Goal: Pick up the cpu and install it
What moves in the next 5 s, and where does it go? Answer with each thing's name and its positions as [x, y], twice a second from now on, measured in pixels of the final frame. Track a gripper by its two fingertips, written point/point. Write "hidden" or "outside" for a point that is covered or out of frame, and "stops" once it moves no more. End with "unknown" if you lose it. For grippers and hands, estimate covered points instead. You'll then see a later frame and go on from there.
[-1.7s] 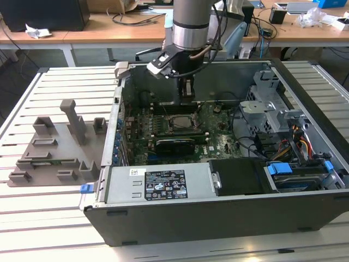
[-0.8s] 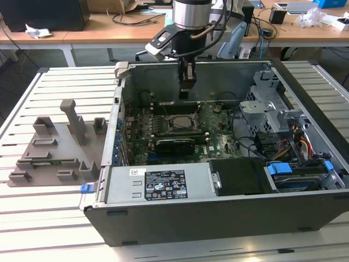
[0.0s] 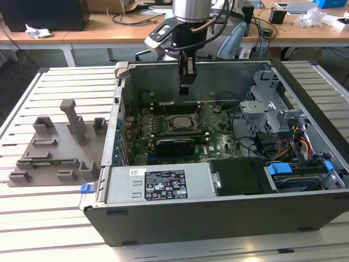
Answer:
gripper: [183, 96]/[183, 96] [184, 94]/[184, 94] [184, 94]/[184, 94] [184, 94]/[184, 94] [184, 94]/[184, 94] [189, 94]/[189, 94] [199, 94]/[199, 93] [210, 93]/[210, 93] [214, 93]/[214, 93] [218, 93]/[218, 93] [221, 93]/[221, 93]

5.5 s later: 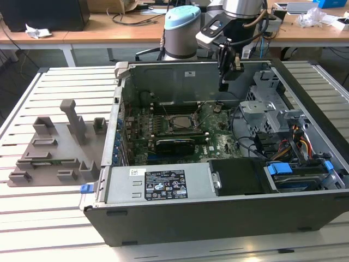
metal CPU socket retention frame: [201, 115] [201, 115] [201, 115] [201, 115] [201, 115] [201, 115] [201, 115] [200, 115] [198, 115] [197, 114] [194, 115]
gripper: [224, 93]/[223, 93] [225, 94]/[225, 94] [224, 97]/[224, 97] [223, 101]/[223, 101] [222, 105]/[222, 105] [222, 107]/[222, 107] [219, 109]/[219, 109] [213, 111]/[213, 111] [209, 112]/[209, 111] [207, 112]/[207, 112] [205, 112]/[205, 112]

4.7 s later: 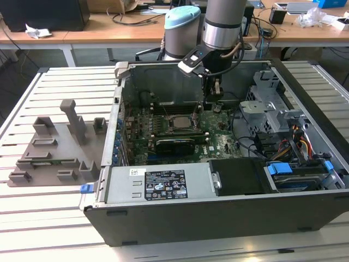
metal CPU socket retention frame: [196, 114] [192, 116] [189, 118] [185, 120] [182, 122] stops
gripper: [207, 112]/[207, 112] [205, 112]/[205, 112] [203, 112]/[203, 112] [201, 112]/[201, 112] [199, 112]/[199, 112] [198, 113]/[198, 112] [195, 113]/[195, 113] [191, 114]/[191, 114] [186, 118]/[186, 118] [180, 121]/[180, 121] [176, 124]/[176, 124]

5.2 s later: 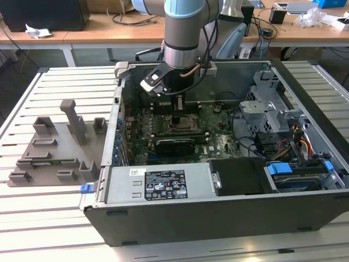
gripper: [175, 125]/[175, 125] [173, 125]/[173, 125] [176, 125]/[176, 125] [180, 124]/[180, 124] [182, 121]/[182, 121] [183, 115]/[183, 115] [183, 109]/[183, 109] stops

